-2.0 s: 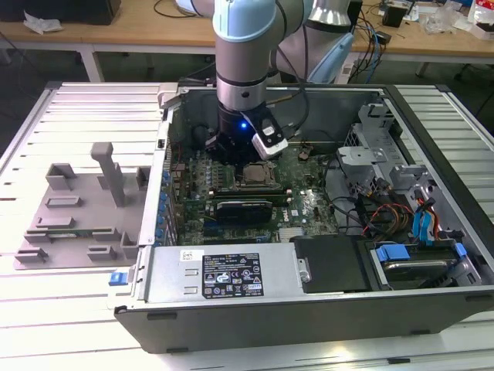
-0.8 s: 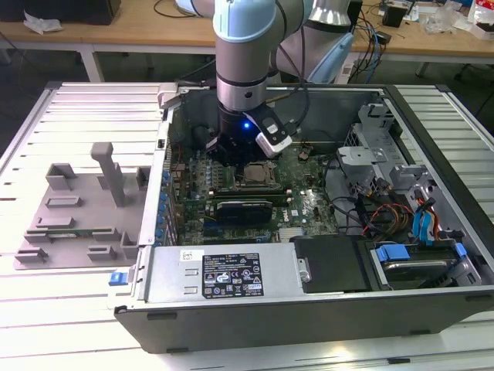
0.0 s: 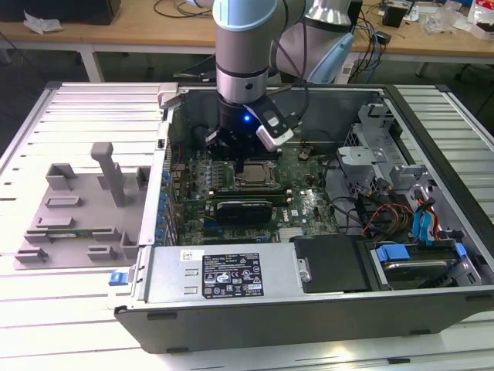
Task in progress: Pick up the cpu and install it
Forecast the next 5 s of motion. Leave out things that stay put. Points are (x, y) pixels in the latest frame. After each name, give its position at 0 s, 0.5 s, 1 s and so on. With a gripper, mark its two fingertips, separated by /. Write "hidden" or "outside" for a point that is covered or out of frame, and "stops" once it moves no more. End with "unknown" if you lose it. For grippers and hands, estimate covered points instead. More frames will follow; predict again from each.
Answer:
gripper: (240, 171)/(239, 171) (251, 170)/(251, 170) (256, 162)/(256, 162) (256, 161)/(256, 161) (256, 161)/(256, 161) (256, 161)/(256, 161) (257, 155)/(257, 155) (256, 154)/(255, 154) (252, 154)/(252, 154) (248, 154)/(247, 154) (242, 154)/(242, 155)

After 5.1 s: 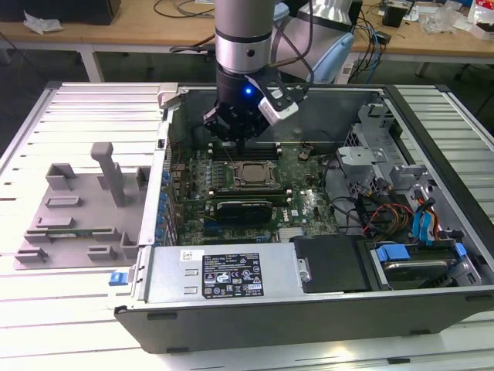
gripper: (241, 154)/(240, 155) (236, 155)/(236, 155) (232, 155)/(232, 155) (225, 155)/(225, 155) (223, 154)/(222, 154) (219, 153)/(218, 153) (216, 149)/(215, 149) (215, 145)/(214, 145) stops

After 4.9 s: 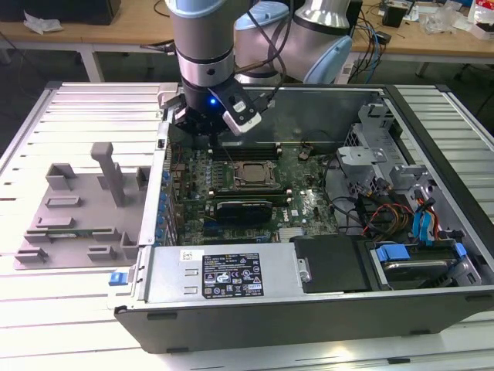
metal CPU socket lever: (228, 154) (230, 153) (233, 151) (243, 153) (249, 155) stops
gripper: (215, 144)/(214, 144) (222, 144)/(222, 145) (229, 145)/(228, 145) (231, 145)/(231, 145) (238, 145)/(238, 145) (240, 147)/(239, 147) (242, 149)/(241, 149) (245, 152)/(244, 152) (248, 154)/(248, 154) stops

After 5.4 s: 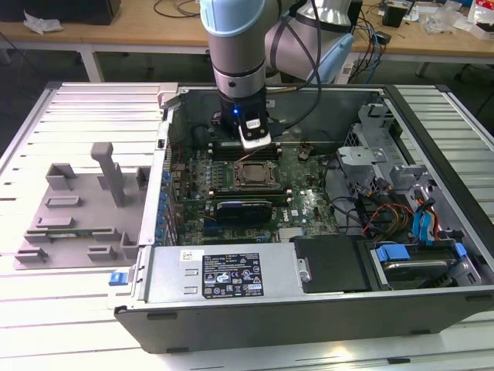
gripper: (249, 151)/(249, 151) (251, 151)/(251, 150) (253, 151)/(253, 151) (254, 153)/(254, 153) (255, 154)/(255, 154) stops

